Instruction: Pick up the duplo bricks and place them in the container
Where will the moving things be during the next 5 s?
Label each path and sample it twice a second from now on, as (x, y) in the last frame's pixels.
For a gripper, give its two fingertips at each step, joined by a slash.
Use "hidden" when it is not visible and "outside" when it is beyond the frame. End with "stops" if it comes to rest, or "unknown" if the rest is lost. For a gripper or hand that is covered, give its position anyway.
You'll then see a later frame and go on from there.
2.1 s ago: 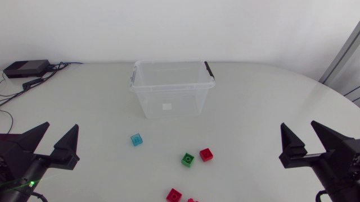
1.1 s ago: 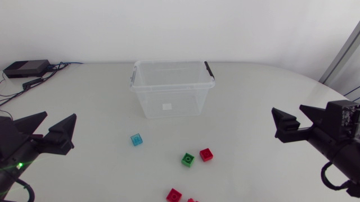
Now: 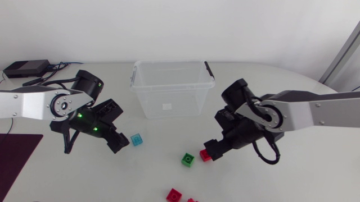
translucent blue brick: (137, 140) (137, 140) (137, 140) (141, 139) (138, 119) (143, 79) (159, 88) (166, 106) stops
red brick: (206, 155) hidden hidden hidden hidden (181, 107) stops
green brick: (188, 160) (188, 160) (188, 160) (188, 160) (188, 160) (188, 160) (188, 160) (188, 159) (187, 159) (187, 158) (190, 134)
robot's left gripper: (116, 132)/(129, 147) (128, 129)/(137, 146) (132, 139)/(139, 153) (137, 143)/(139, 150) (133, 129)/(136, 137) (139, 80)/(144, 86) (149, 65)/(161, 74) (116, 91)/(129, 111) (104, 157)/(105, 187) (97, 186)/outside (99, 200)/outside
robot's right gripper: (207, 156)/(227, 146) (201, 162)/(220, 150) (205, 155)/(211, 151) (208, 122)/(215, 118) (193, 74)/(200, 72) (184, 78)/(199, 74) (185, 92)/(208, 82) (182, 154)/(200, 135) (186, 173)/(198, 154) (188, 166)/(193, 159) (189, 162)/(193, 155)

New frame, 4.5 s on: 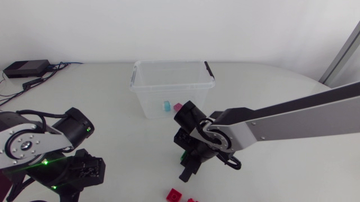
green brick: (187, 158) (190, 134) (193, 110) (191, 82) (191, 88) (192, 93) stops
lime brick: hidden hidden (101, 201) (106, 170) (128, 123) (151, 76) (155, 99) stops
red brick: (192, 201) (192, 201) (192, 201) (192, 201) (192, 201) (192, 201) (192, 201) (192, 201) hidden hidden (187, 191)
robot's left gripper: (97, 186)/outside (99, 200)/outside outside (96, 171)/(97, 181) (119, 101)/(123, 108) (148, 69)/(153, 74) (147, 70)/(160, 80) (113, 96)/(124, 116) (106, 154)/(109, 181) (104, 179)/outside outside
robot's right gripper: (188, 166)/(193, 159) (189, 162)/(193, 155) (192, 124)/(198, 118) (185, 79)/(192, 75) (177, 77)/(193, 70) (188, 99)/(209, 87) (192, 180)/(206, 154) outside/(205, 182) outside/(201, 198) outside outside/(191, 194)

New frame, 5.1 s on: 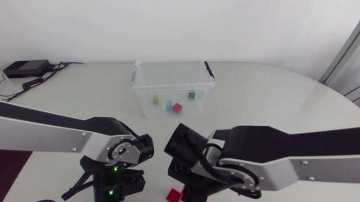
red brick: (187, 191) (191, 136) (194, 82) (190, 90) (195, 102) stops
red brick: hidden hidden (128, 143) (140, 93) (154, 74) (160, 106) stops
orange brick: hidden hidden hidden hidden hidden hidden hidden hidden hidden (226, 153) (228, 127)
robot's left gripper: outside outside (120, 166)/(123, 172) (138, 94)/(143, 97) (153, 67)/(158, 69) (142, 64)/(160, 74) (125, 144)/(133, 170) (122, 170)/(127, 200) (124, 193)/outside (130, 201)/outside outside
robot's right gripper: (189, 197)/(192, 190) (207, 138)/(211, 132) (193, 78)/(198, 74) (183, 78)/(197, 72) (195, 96)/(216, 84) (205, 201)/(214, 169) outside/(215, 197) outside outside (213, 195)/(217, 184) (228, 138)/(234, 130)

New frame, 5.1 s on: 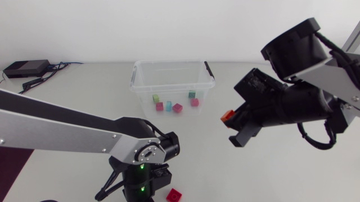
red brick: (195, 102) (195, 102) (190, 99) (186, 99) (183, 99) stops
orange brick: (229, 118) (200, 70) (190, 93) (185, 108) (186, 111) (186, 111) (186, 110) (185, 108) stops
lime brick: hidden (133, 169) (147, 114) (159, 77) (167, 85) (172, 98) stops
robot's left gripper: outside (131, 167)/(137, 174) (145, 92)/(151, 96) (157, 73)/(163, 76) (155, 78)/(169, 88) (147, 95)/(157, 117) (149, 93)/(159, 116) (147, 113)/(153, 134) (147, 124)/(150, 151) (139, 162)/(136, 196) (157, 182)/outside
robot's right gripper: (226, 127)/(232, 120) (196, 76)/(203, 72) (188, 77)/(197, 73) (198, 73)/(218, 65) (222, 122)/(243, 107) outside/(239, 175) outside/(239, 178) outside/(239, 178) outside/(233, 188) outside (218, 195)/(225, 169)

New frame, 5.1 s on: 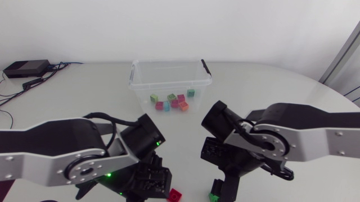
red brick: (174, 196) (174, 196) (176, 197) hidden (154, 136) (150, 92) (157, 65) (160, 93) (161, 111) stops
green brick: (215, 197) (215, 197) (216, 197) (216, 197) (216, 197) (216, 197) (220, 172) (209, 112) (201, 65) (192, 89) (191, 102)
robot's left gripper: (161, 186)/outside (168, 179)/outside (177, 185)/outside (171, 186)/(167, 197) (153, 136)/(153, 147) (148, 94)/(152, 102) (153, 68)/(160, 74) (127, 56)/(147, 64) (91, 59)/(118, 67) (65, 78)/(94, 84) (48, 95)/(79, 100)
robot's right gripper: (217, 192)/(224, 166) outside/(229, 173) outside/(232, 174) outside/(228, 178) outside/(219, 184) outside/(215, 194) (220, 181)/(220, 171) (206, 111)/(210, 103) (198, 67)/(204, 62) (187, 70)/(199, 62) (207, 63)/(232, 51)

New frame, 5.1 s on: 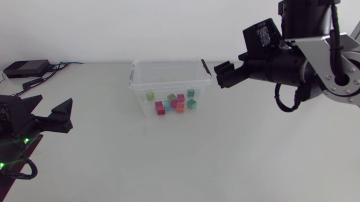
lime brick: hidden hidden hidden hidden hidden hidden hidden (235, 179) (219, 127) (204, 85) hidden
robot's left gripper: (45, 98)/(76, 102) (33, 111)/(66, 113) (32, 115)/(66, 117) (39, 122)/(72, 124) (42, 123)/(74, 125) stops
robot's right gripper: (212, 72)/(237, 60) (225, 134)/(248, 119) (237, 199)/(244, 169) outside/(247, 201) outside outside/(240, 181) outside/(240, 188) outside/(238, 192) (226, 158)/(228, 148) (193, 81)/(200, 75) (184, 69)/(195, 62)

